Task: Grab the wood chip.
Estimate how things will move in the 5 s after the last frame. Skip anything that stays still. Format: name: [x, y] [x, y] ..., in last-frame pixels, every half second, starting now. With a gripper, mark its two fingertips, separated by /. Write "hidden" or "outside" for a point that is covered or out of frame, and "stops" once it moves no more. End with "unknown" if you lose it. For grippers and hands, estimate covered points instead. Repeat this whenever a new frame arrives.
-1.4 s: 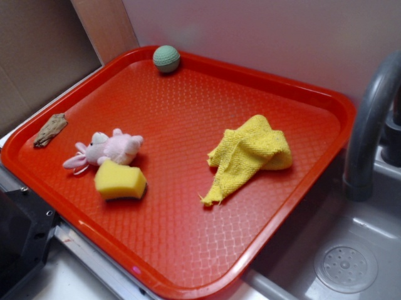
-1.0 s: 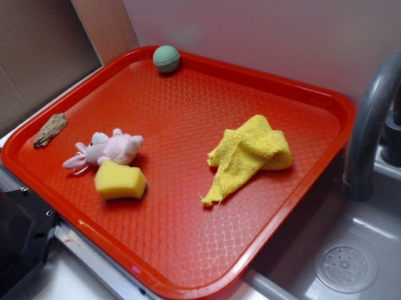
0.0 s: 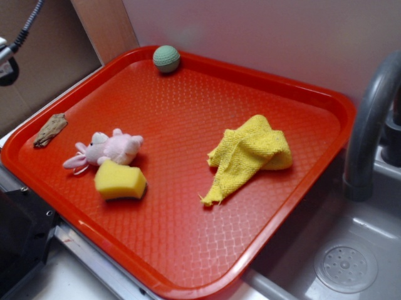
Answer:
brown wood chip: [51, 130] [51, 130] [51, 130] [51, 130] [51, 130] [52, 127] [57, 118] hidden hidden [76, 123] [76, 123]
black robot gripper: [0, 75]/[7, 81] [5, 93]/[23, 98] [10, 112]/[39, 115] [17, 128]/[54, 132] [25, 135]/[61, 140] [32, 135]/[68, 141] [44, 125]/[74, 130] [49, 123]/[65, 127] [44, 128]/[58, 132] [41, 131]/[57, 137] [51, 126]/[73, 135]

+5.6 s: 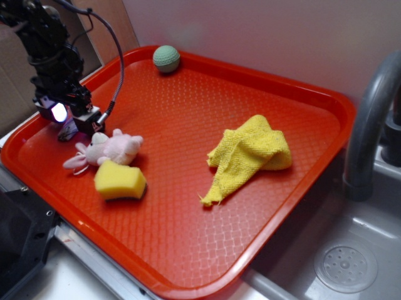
brown wood chip: [76, 123] [78, 125] [79, 126] [61, 139] [53, 152] [53, 152] [53, 152] [53, 152] [53, 152] [52, 149] [60, 93]
black robot gripper: [60, 122]/[88, 133] [73, 119]/[95, 129] [86, 117]/[101, 125] [69, 124]/[83, 130] [65, 59]/[77, 59] outside [5, 50]/[28, 54] [16, 114]/[38, 135] [38, 145]/[52, 167] [43, 150]/[55, 165] [47, 96]/[66, 104]

